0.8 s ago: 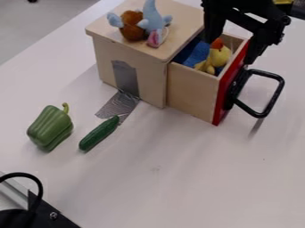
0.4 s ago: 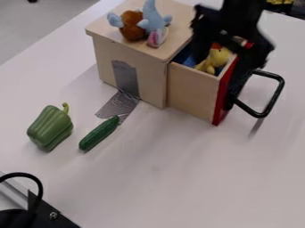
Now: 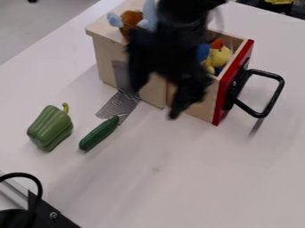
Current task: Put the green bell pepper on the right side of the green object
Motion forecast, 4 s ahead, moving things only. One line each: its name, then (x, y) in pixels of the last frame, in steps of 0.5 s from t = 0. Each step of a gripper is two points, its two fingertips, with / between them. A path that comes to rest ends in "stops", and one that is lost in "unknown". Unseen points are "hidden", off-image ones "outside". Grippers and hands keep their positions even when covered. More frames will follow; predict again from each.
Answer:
green bell pepper: (51, 128) (51, 128) (51, 128) (47, 124) (50, 123) (84, 122) (136, 120) (169, 143) (182, 170)
black robot gripper: (135, 91)/(173, 119) (40, 126)/(76, 152) (7, 136)/(41, 155) (10, 133)/(40, 148) (28, 130)/(55, 144) (66, 128)/(93, 143) (117, 125)/(147, 143) (149, 147)/(181, 167) (159, 168)/(193, 191)

